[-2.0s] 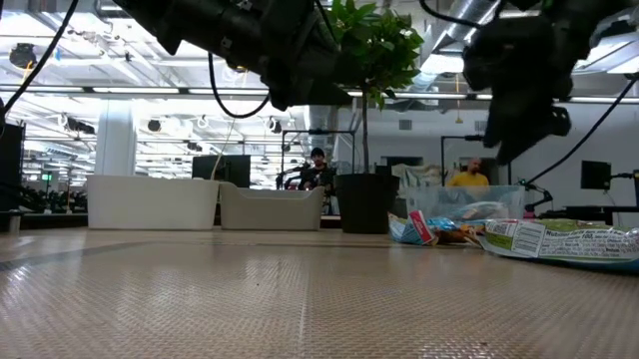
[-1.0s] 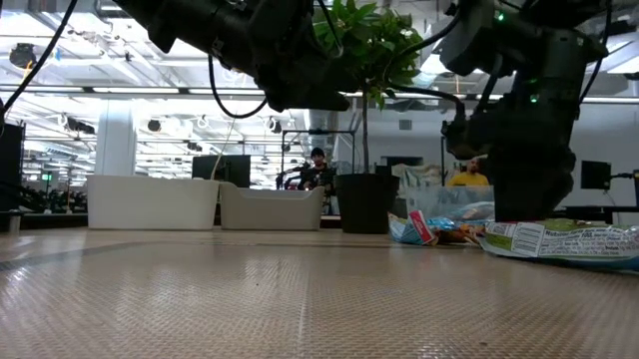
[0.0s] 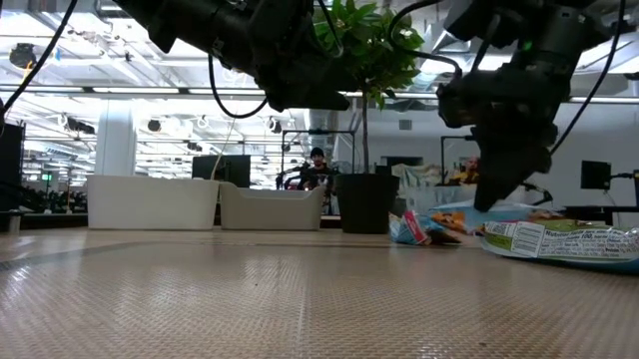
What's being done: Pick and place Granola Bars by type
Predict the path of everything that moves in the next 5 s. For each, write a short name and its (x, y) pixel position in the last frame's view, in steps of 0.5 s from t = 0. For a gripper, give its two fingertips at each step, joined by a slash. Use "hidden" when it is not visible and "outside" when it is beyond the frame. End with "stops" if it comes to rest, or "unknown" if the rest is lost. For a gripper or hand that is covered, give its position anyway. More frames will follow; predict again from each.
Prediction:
blue and orange granola bar: (495, 215) (465, 179) (464, 139) (470, 163) (473, 198) (473, 204) stops
green, white and red granola bar: (567, 245) (567, 245) (567, 245) (567, 245) (567, 245) (567, 245) (567, 245) (567, 245) (567, 245) (565, 244) (548, 232)
robot's left gripper: (349, 105)/(356, 88) (348, 105)/(356, 88) (348, 105)/(356, 88) (348, 105)/(356, 89) (348, 105)/(356, 89) (350, 103)/(354, 88) (345, 112)/(346, 105) stops
robot's right gripper: (480, 207)/(481, 207) (452, 167)/(452, 167) (459, 121)/(459, 121) (464, 158)/(465, 158) (467, 181)/(470, 177) (447, 146)/(457, 142) (462, 113)/(471, 122) (521, 160)/(528, 172) (560, 213)/(564, 222) (566, 226)/(568, 234) (562, 230)/(562, 231)

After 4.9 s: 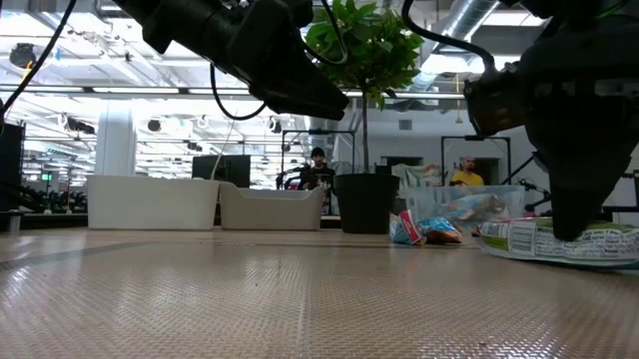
green, white and red granola bar: (562, 243) (490, 189) (419, 135) (384, 101) (371, 87) (368, 83) (359, 96) (319, 135) (280, 145) (259, 165) (272, 187)
robot's left gripper: (343, 115)/(345, 105) (345, 110)/(353, 96) (351, 90)/(366, 68) (352, 88)/(369, 62) (354, 82)/(371, 55) (358, 76)/(367, 61) (359, 76)/(362, 73) (319, 122)/(320, 122) (279, 121)/(279, 122) (265, 150)/(265, 151) (255, 156)/(263, 165)
robot's right gripper: (564, 230)/(565, 233) (509, 207)/(510, 207) (415, 127)/(415, 127) (385, 98)/(385, 98) (368, 73)/(368, 73) (366, 72)/(366, 72) (362, 74)/(368, 78) (358, 78)/(373, 85) (360, 82)/(375, 88) stops

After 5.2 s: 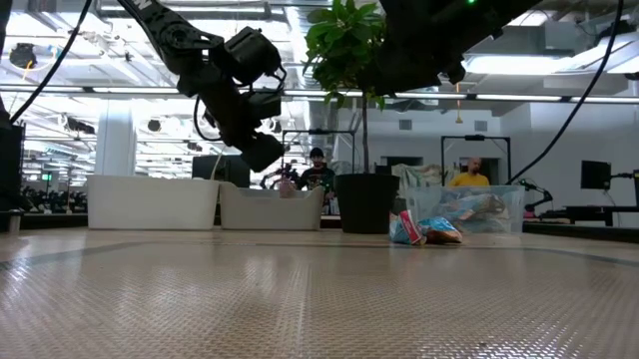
blue and orange granola bar: (437, 230) (437, 230) (437, 230) (441, 231) (441, 228) (435, 219) (433, 193) (465, 140) (479, 152) (479, 176) (478, 201)
robot's left gripper: (254, 156)/(264, 166) (284, 167)/(294, 170) (341, 120)/(349, 115) (359, 69)/(365, 56) (360, 60)/(365, 45) (352, 72)/(361, 60) stops
robot's right gripper: (359, 85)/(374, 91) (369, 111)/(383, 120) (411, 168)/(426, 172) (426, 213)/(441, 212) (433, 237)/(443, 235) (436, 234)/(439, 233) (435, 204)/(438, 203) (465, 147)/(468, 146) (479, 158)/(482, 157) (483, 190)/(486, 189) (475, 190)/(484, 185)

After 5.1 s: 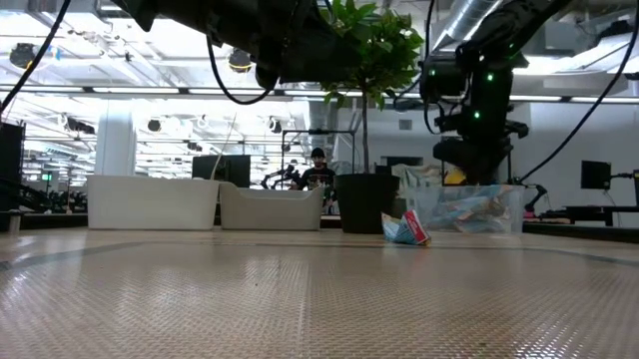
red-ended multicolour granola bar: (405, 228) (405, 228) (405, 228) (399, 228) (386, 228) (386, 212) (382, 170) (367, 72) (351, 29) (353, 10) (353, 2)
robot's left gripper: (349, 74)/(360, 62) (349, 74)/(360, 62) (349, 75)/(360, 62) (350, 74)/(360, 61) (350, 73)/(360, 60) (350, 74)/(360, 61) (320, 62)/(332, 53) (313, 45)/(327, 35) (320, 20)/(334, 8) outside outside
robot's right gripper: (473, 188)/(482, 183) (427, 146)/(438, 149) (408, 175)/(420, 180) (404, 216)/(419, 221) (405, 229)/(417, 231) (406, 228)/(408, 229) (403, 176)/(405, 177) (380, 83)/(383, 85) (358, 39)/(361, 41) (353, 17)/(356, 19) outside

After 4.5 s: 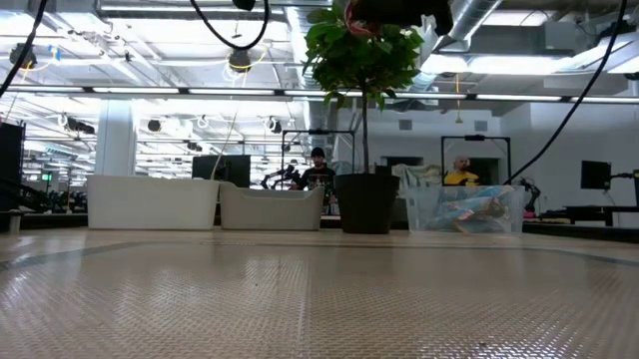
red-ended multicolour granola bar: (353, 9) (353, 1) (352, 0) (324, 36) (288, 90) (263, 138) (253, 161) (261, 175) hidden hidden hidden
robot's left gripper: outside outside outside (321, 15)/(323, 13) (289, 67)/(292, 68) (265, 129)/(267, 130) (257, 147)/(259, 148) (258, 155)/(266, 157) (265, 152)/(273, 154) (298, 130)/(298, 126) (268, 66)/(257, 55)
robot's right gripper: (353, 16)/(356, 18) outside outside (349, 20)/(357, 26) (355, 53)/(371, 60) (365, 73)/(379, 78) (367, 75)/(381, 79) (367, 75)/(380, 79) (364, 71)/(377, 77) (391, 41)/(383, 59) (529, 12)/(488, 48)

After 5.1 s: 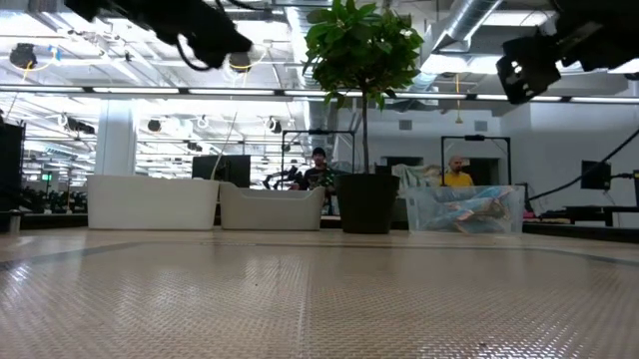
robot's left gripper: (254, 48)/(240, 34) (225, 40)/(206, 22) (221, 37)/(201, 18) (218, 28)/(196, 4) (195, 25)/outside (156, 44)/(126, 20) (138, 86)/(108, 66) (128, 53)/(95, 34) (132, 61)/(101, 41) stops
robot's right gripper: (552, 6)/(503, 46) (577, 27)/(522, 61) (610, 31)/(546, 64) (584, 108)/(537, 128) (575, 124)/(533, 140) stops

